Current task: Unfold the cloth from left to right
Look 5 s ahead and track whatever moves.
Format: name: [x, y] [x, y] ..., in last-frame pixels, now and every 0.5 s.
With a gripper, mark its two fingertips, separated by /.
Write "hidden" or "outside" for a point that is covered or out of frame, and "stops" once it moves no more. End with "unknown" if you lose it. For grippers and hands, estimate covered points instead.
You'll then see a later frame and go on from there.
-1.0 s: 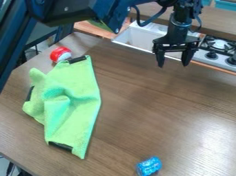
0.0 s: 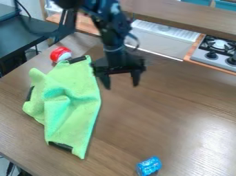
green cloth with black tape patches: [66, 103] [66, 103] [66, 103] [66, 103] [66, 103] [67, 102] [67, 102] [68, 102] [69, 103] [71, 104] [72, 105]
black robot gripper: [108, 89]/[135, 86] [75, 88]/[100, 86] [40, 82]/[63, 79] [14, 84]/[37, 82] [5, 93]/[29, 89] [9, 98]/[33, 94] [21, 102]/[44, 98] [27, 103]/[42, 101] [34, 103]/[42, 102] [44, 95]/[48, 94] [68, 81]/[74, 80]

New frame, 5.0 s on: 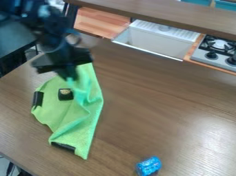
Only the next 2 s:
green cloth with black tape patches: [72, 105] [78, 99] [93, 99] [109, 101] [119, 101]
small black bottle with yellow label: [69, 94] [69, 94] [72, 94] [76, 93] [79, 93]
black robot gripper: [68, 81]/[74, 80] [116, 73]/[122, 71] [146, 74]/[152, 73] [171, 78]/[177, 78] [185, 81]/[191, 80]

